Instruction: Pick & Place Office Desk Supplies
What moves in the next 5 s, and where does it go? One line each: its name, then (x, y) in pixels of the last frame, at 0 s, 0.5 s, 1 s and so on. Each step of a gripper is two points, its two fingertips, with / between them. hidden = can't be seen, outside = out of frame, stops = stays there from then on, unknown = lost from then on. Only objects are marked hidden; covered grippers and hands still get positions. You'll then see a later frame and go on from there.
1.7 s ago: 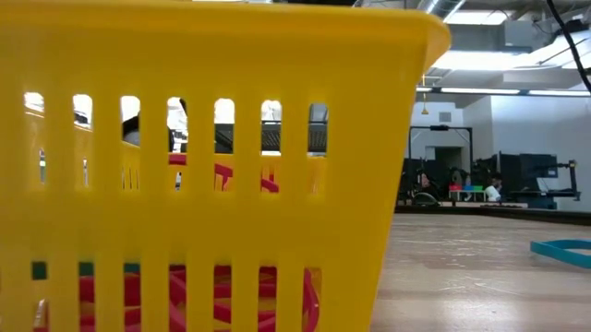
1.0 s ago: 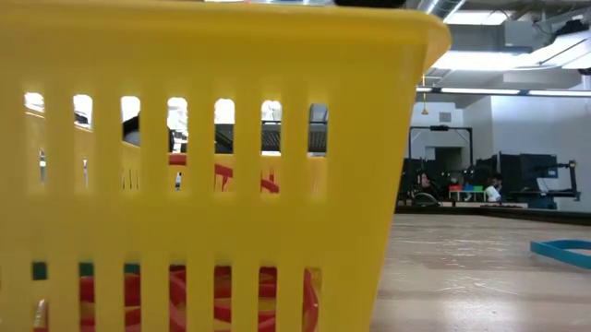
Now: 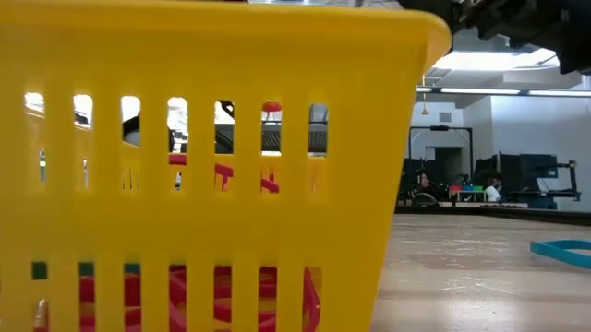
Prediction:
small red item: (270, 104) (269, 114) (269, 127) (269, 141) (269, 148) hidden hidden hidden hidden hidden hidden
right gripper: (242, 111)/(263, 105) (240, 120)/(263, 115) (227, 128)/(263, 124) (202, 134)/(264, 134) (192, 124)/(268, 126) (201, 98)/(276, 99) (234, 73)/(307, 71) (332, 53)/(402, 45) (400, 62)/(467, 47) (452, 85)/(516, 61) (489, 111)/(551, 79)

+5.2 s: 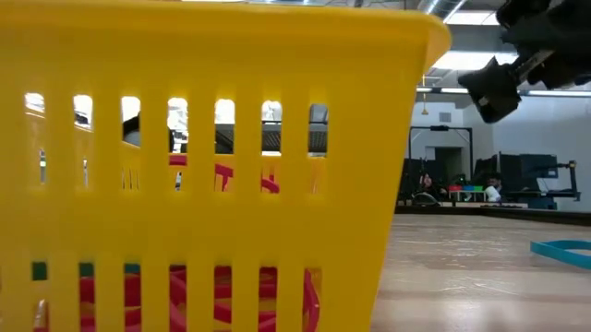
teal rubber band: (571, 254) (571, 254) (571, 254) (571, 254) (571, 254) (571, 254) (571, 254) (572, 256) (568, 256) (544, 226) (490, 148)
right gripper: (488, 123)/(549, 89) (476, 178)/(537, 148) (495, 208)/(566, 202) (487, 238)/(555, 240) (487, 243)/(559, 251) (487, 242)/(564, 253) (501, 245)/(564, 253) (527, 251)/(545, 251) (527, 247)/(537, 248) (518, 207)/(527, 209) (476, 122)/(485, 126)

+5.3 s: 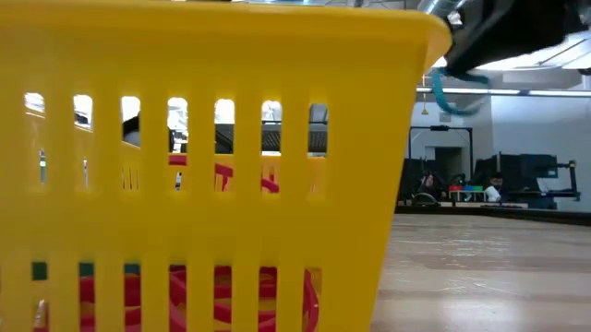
teal rubber band: (460, 91) hidden hidden hidden hidden hidden hidden (360, 3) hidden hidden hidden
right gripper: (444, 71)/(452, 75) (383, 41)/(391, 45) (343, 27)/(350, 30) (331, 20)/(338, 24) (331, 13)/(338, 17) outside outside outside outside outside outside
left gripper: outside outside (271, 14)/(253, 46) (295, 12)/(278, 45) (328, 9)/(315, 40) (330, 10)/(321, 32) (333, 11)/(326, 25) (328, 12)/(325, 19) (298, 15)/(294, 22) (268, 18)/(264, 25) (217, 26)/(212, 32)

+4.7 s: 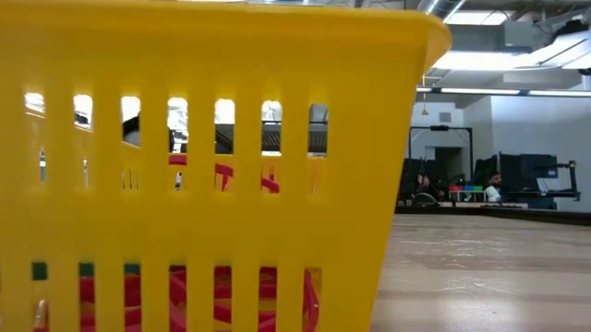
teal rubber band: hidden hidden hidden hidden hidden (159, 122) (201, 125) (173, 139) hidden hidden hidden
left gripper: (249, 20)/(245, 27) (197, 30)/(191, 36) (157, 41)/(151, 45) (134, 51)/(127, 55) (143, 65)/(137, 69) (186, 111)/(178, 113) (208, 110)/(200, 113) (212, 148)/(202, 151) (218, 179)/(178, 181) (221, 150)/(160, 152) (208, 100)/(145, 101)

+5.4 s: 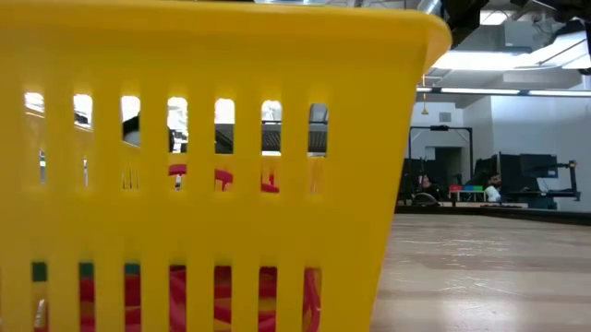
purple item with loop: hidden hidden hidden hidden hidden hidden hidden hidden (571, 180) (515, 124) hidden
right gripper: (420, 46)/(480, 5) (438, 82)/(492, 65) (467, 125)/(511, 124) (511, 179)/(542, 179) (555, 232)/(573, 234) (582, 264)/(589, 268) (584, 264)/(589, 269) (589, 248)/(589, 250) (559, 167)/(572, 171) (455, 97)/(472, 103) (356, 76)/(372, 79)

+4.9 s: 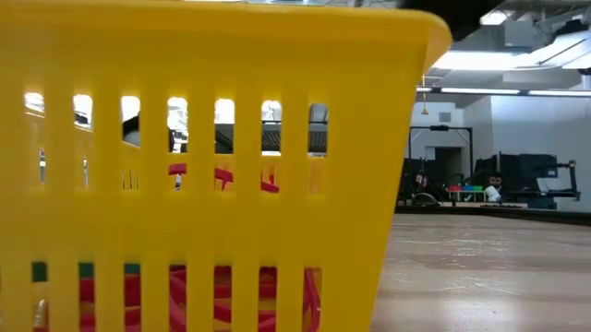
right gripper: (369, 65)/(386, 68) (301, 123)/(318, 120) (282, 160)/(309, 161) (275, 160)/(328, 166) (267, 123)/(322, 129) (259, 86)/(317, 92) (241, 63)/(303, 67) (207, 69)/(273, 71) (172, 91)/(242, 87) (136, 114)/(210, 103) (173, 87)/(245, 81)
left gripper: outside outside outside outside outside outside (84, 101)/(33, 98) (80, 106)/(42, 116) (85, 119)/(46, 124) (89, 133)/(50, 132) (87, 129)/(48, 125)

